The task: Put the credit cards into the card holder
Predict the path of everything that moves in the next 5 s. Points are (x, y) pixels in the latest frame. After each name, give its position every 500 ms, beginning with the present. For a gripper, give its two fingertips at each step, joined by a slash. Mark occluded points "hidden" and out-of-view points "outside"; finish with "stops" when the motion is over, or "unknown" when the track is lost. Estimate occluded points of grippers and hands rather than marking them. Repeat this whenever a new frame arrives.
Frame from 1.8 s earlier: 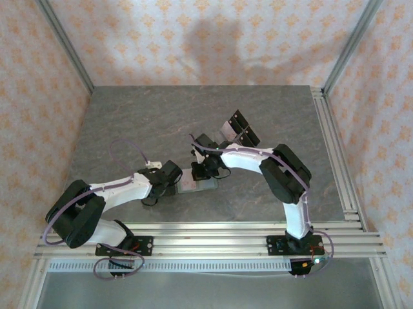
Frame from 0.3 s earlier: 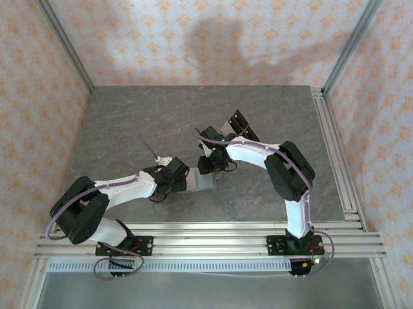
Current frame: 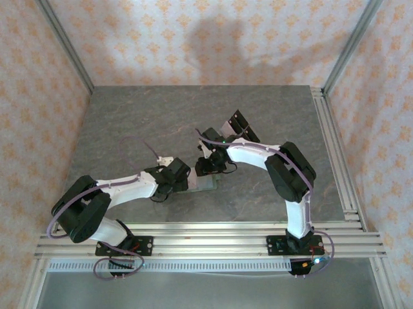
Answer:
robot's left gripper: (159, 183)/(181, 181) (154, 179)/(177, 176) (170, 181)/(193, 182) (175, 183)/(197, 185) (173, 184)/(196, 186) stops
robot's right gripper: (199, 174)/(207, 173) (196, 175)/(204, 174) (195, 174)/(203, 174) (194, 175)/(202, 174) (195, 176)/(202, 175) (194, 167)/(202, 166) (203, 177)/(211, 177) (200, 177)/(208, 178) (199, 179)/(207, 180) (202, 180)/(210, 181) (204, 178)/(212, 179)

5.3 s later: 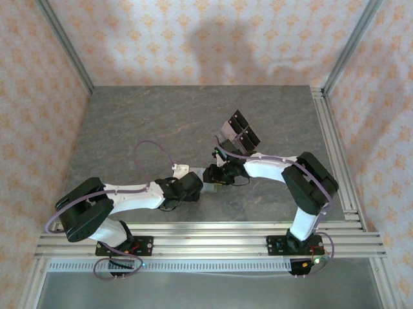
robot's left gripper: (172, 186)/(194, 188) (172, 186)/(194, 188) (171, 183)/(194, 184) (151, 179)/(175, 175) (150, 181)/(174, 179) (158, 172)/(181, 170) (164, 172)/(186, 170) (165, 172)/(187, 171) (165, 172)/(187, 171) (165, 172)/(188, 171) (170, 171)/(192, 170)
robot's right gripper: (205, 181)/(213, 182) (202, 178)/(210, 179) (198, 173)/(206, 174) (181, 173)/(189, 173) (184, 161)/(193, 161) (218, 126)/(228, 124) (227, 129)/(234, 127) (228, 131)/(232, 129) (228, 130)/(228, 130) (226, 128)/(226, 128) (228, 123)/(228, 123)

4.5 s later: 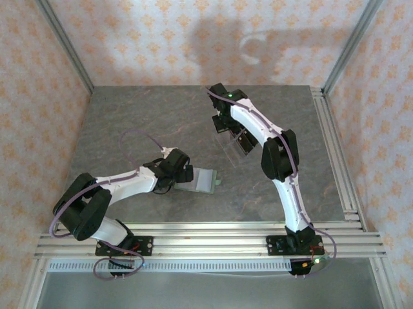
pink credit card: hidden hidden hidden (228, 153) (217, 163) (207, 172) (203, 177) (201, 176) (199, 177) stops
robot's left gripper: (165, 172)/(188, 171) (170, 171)/(192, 170) (178, 176)/(200, 176) (182, 182)/(204, 181) (167, 176)/(190, 176) (165, 180)/(188, 180) (163, 181)/(186, 181) (162, 181)/(185, 181) (162, 181)/(184, 181) (161, 182)/(184, 181) (155, 181)/(178, 180)
robot's right gripper: (226, 128)/(226, 128) (228, 124)/(228, 124) (236, 146)/(236, 146) (235, 147)/(235, 147) (223, 163)/(223, 163) (212, 172)/(212, 172) (208, 177)/(208, 177) (205, 176)/(205, 176) (204, 178)/(204, 178) (203, 177)/(203, 177) (201, 179)/(201, 179)

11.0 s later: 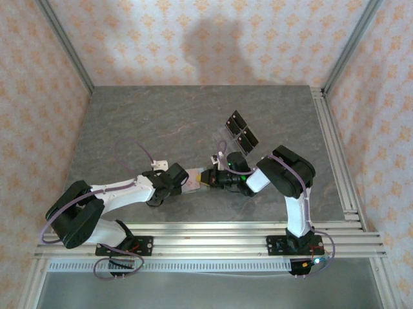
pink credit card: (192, 180) (192, 180) (191, 180) (189, 180) (188, 180) (189, 181) (190, 181) (188, 181) (185, 181) stops
robot's left gripper: (150, 187)/(173, 184) (150, 187)/(173, 184) (150, 187)/(173, 184) (150, 187)/(173, 184) (141, 187)/(164, 182) (141, 190)/(164, 185) (141, 188)/(164, 183) (140, 192)/(162, 187) (141, 191)/(164, 187) (142, 191)/(164, 187) (140, 189)/(163, 183)
robot's right gripper: (197, 180)/(197, 180) (197, 179)/(197, 179) (196, 179)/(196, 179) (194, 179)/(194, 179) (193, 180)/(193, 180) (189, 180)/(195, 181) (198, 176)/(200, 176) (198, 182)/(198, 182) (192, 183)/(192, 183) (187, 182)/(189, 182) (190, 174)/(192, 174)

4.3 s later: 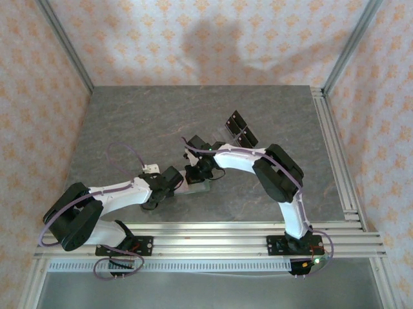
green card holder: (190, 182) (191, 181) (193, 180) (194, 180) (194, 180) (194, 179) (193, 179) (194, 179) (197, 178) (200, 178) (202, 178)
robot's left gripper: (141, 191)/(164, 187) (141, 191)/(164, 187) (137, 188)/(160, 182) (138, 187)/(161, 181) (159, 173)/(181, 168) (169, 174)/(189, 170) (173, 175)/(193, 171) (171, 174)/(191, 170) (172, 176)/(192, 172) (189, 163)/(209, 159) (202, 170)/(221, 167)
robot's right gripper: (189, 183)/(189, 183) (188, 179)/(192, 178) (192, 178)/(192, 178) (198, 177)/(198, 177) (205, 164)/(215, 163) (218, 173)/(219, 172) (218, 172)/(218, 172) (217, 172)/(217, 172) (216, 173)/(216, 173) (215, 173)/(215, 173) (229, 165)/(236, 166)

